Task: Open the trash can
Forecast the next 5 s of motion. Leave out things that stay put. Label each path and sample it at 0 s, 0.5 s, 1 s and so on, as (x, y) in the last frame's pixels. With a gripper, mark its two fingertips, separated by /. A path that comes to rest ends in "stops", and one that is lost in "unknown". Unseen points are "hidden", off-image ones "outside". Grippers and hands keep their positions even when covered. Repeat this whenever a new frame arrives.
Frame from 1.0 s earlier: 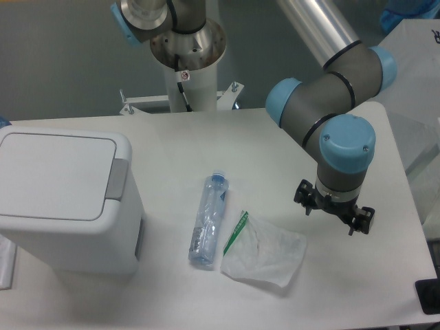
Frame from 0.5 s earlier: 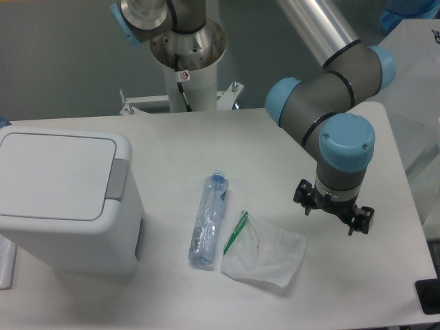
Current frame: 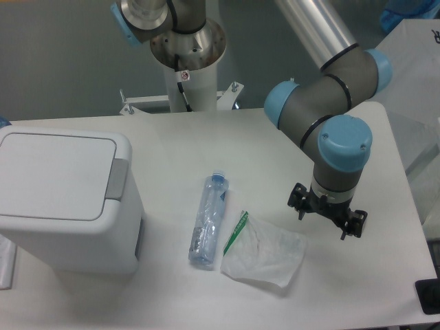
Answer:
gripper: (343, 234)/(304, 215) (329, 243)/(287, 232) (311, 263)/(267, 254) (293, 259)/(248, 250) (262, 250)/(214, 236) (212, 230)/(160, 212) (200, 221)/(150, 205) (187, 200)/(138, 183) (170, 200)/(123, 180) (166, 199)/(120, 180) (165, 201)/(118, 182)

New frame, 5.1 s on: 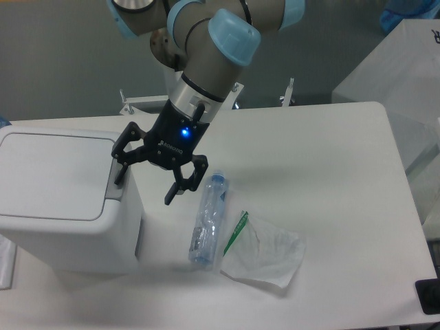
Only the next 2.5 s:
white trash can lid: (56, 176) (5, 141) (5, 151) stops
gripper: (165, 201)/(119, 182) (170, 202)/(123, 185) (169, 202)/(123, 185) (171, 200)/(123, 182) (243, 226)/(194, 211) (312, 247)/(266, 237)

